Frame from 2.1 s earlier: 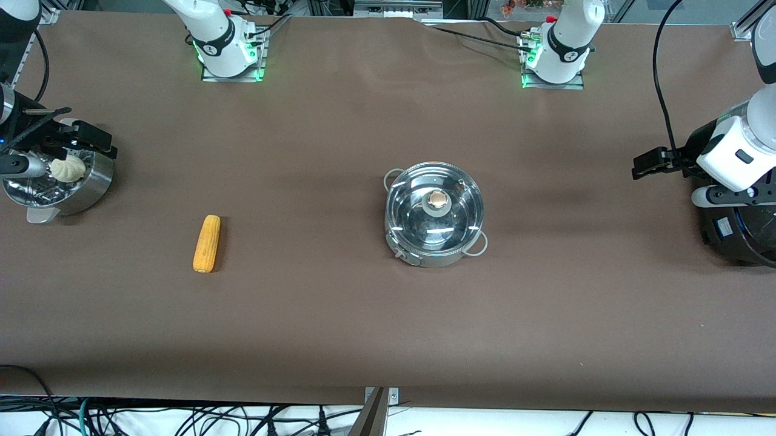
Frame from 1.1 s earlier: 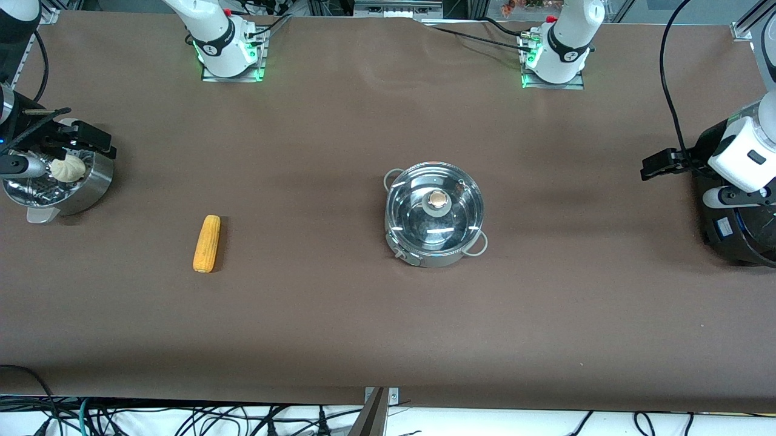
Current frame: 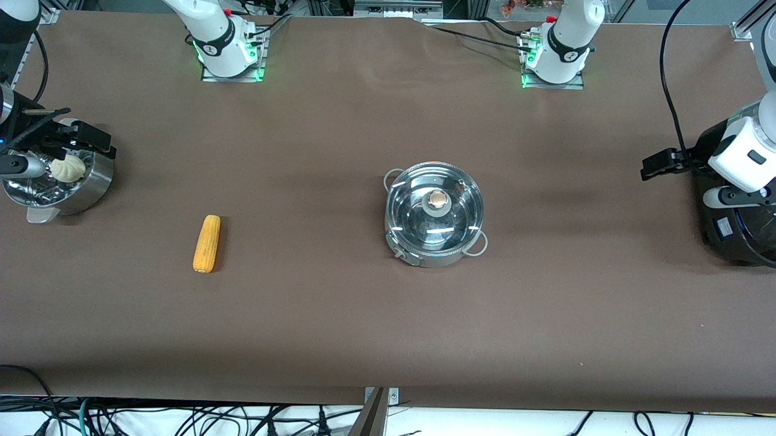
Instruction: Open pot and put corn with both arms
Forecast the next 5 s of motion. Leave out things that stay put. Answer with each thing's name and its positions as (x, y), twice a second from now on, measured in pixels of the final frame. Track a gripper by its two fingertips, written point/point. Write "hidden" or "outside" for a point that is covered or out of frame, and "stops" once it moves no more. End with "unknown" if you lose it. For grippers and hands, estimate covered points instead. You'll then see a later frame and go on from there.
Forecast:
robot's left gripper: (644, 175)/(691, 172) (644, 175)/(691, 172) (644, 175)/(691, 172) (643, 174)/(690, 172) (617, 172)/(664, 173) (565, 175)/(609, 172) (493, 183)/(533, 176) (439, 186)/(477, 179) (420, 197)/(457, 192) (413, 198)/(450, 197) (411, 197)/(447, 199)
robot's right gripper: (66, 155)/(112, 155) (65, 155)/(112, 155) (57, 155)/(105, 155) (60, 160)/(107, 160) (71, 173)/(117, 173) (92, 202)/(134, 201) (140, 242)/(177, 240) (162, 250)/(196, 249) (181, 250)/(214, 251) (187, 251)/(218, 252) (181, 245)/(212, 248)

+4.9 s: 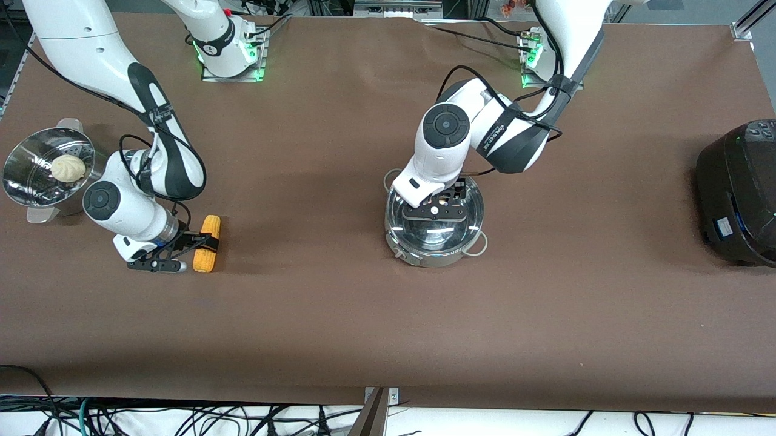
yellow corn cob: (207, 243) (207, 243) (207, 243) (207, 243) (206, 243) (208, 230) (274, 216) (353, 202) (402, 197) (418, 201) (433, 205)
glass pot lid with knob: (435, 207) (435, 207) (435, 207) (435, 207) (451, 199) (510, 205) (544, 211) (573, 217) (587, 220) stops
robot's left gripper: (411, 197)/(447, 198) (412, 197)/(448, 199) (420, 199)/(446, 202) (426, 200)/(445, 202) (441, 190)/(461, 191) (500, 194)/(522, 196) (590, 212)/(611, 218) (599, 218)/(617, 224) (585, 212)/(602, 218) (580, 210)/(597, 216) (584, 209)/(616, 219)
robot's right gripper: (181, 247)/(212, 249) (184, 242)/(214, 245) (188, 241)/(218, 243) (200, 243)/(214, 244) (201, 244)/(213, 245) (202, 231)/(214, 230) (254, 211)/(268, 210) (352, 189)/(366, 188) (398, 196)/(412, 197) (417, 200)/(430, 202) (428, 203)/(441, 205)

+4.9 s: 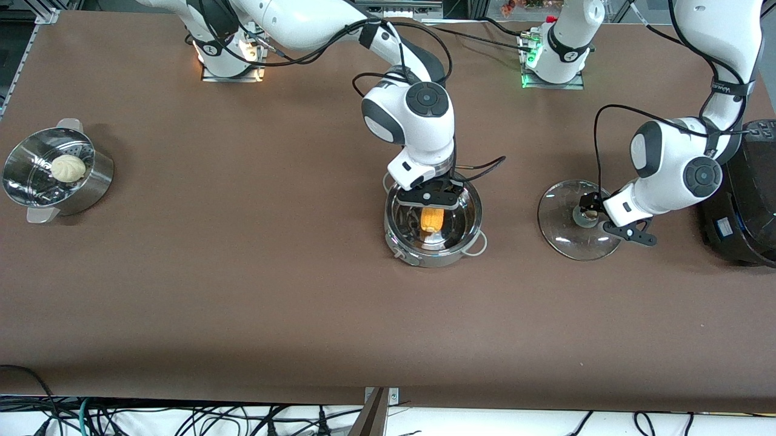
yellow corn cob: (433, 205) (433, 209) (433, 214) (433, 219) stops
robot's left gripper: (583, 209)/(615, 219) (608, 204)/(644, 214) (644, 177)/(685, 187) (679, 141)/(726, 146) (677, 131)/(727, 128) (678, 139)/(728, 136) (681, 154)/(733, 151) stops
robot's right gripper: (428, 202)/(440, 204) (428, 209)/(440, 210) (427, 213)/(437, 214) (418, 209)/(447, 211) (412, 204)/(447, 205) (383, 206)/(422, 204) (306, 215)/(351, 216) (196, 213)/(244, 219) (112, 223)/(162, 226) (23, 207)/(78, 212) (44, 157)/(96, 160)

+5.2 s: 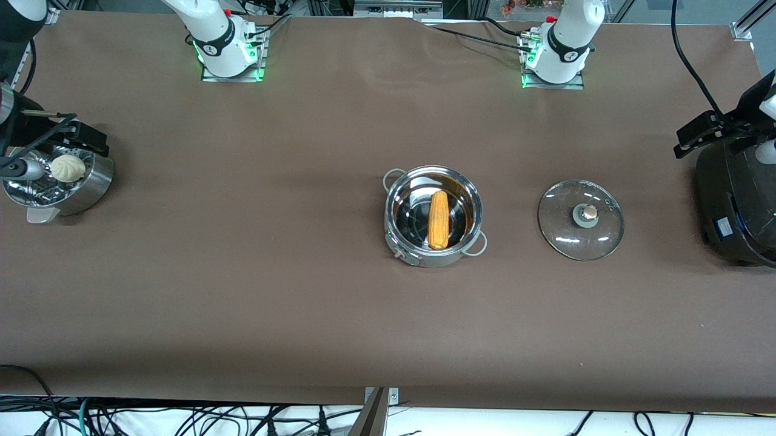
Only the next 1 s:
robot's right gripper: (53, 150)/(104, 153) (69, 143)/(117, 146) (71, 144)/(118, 147)

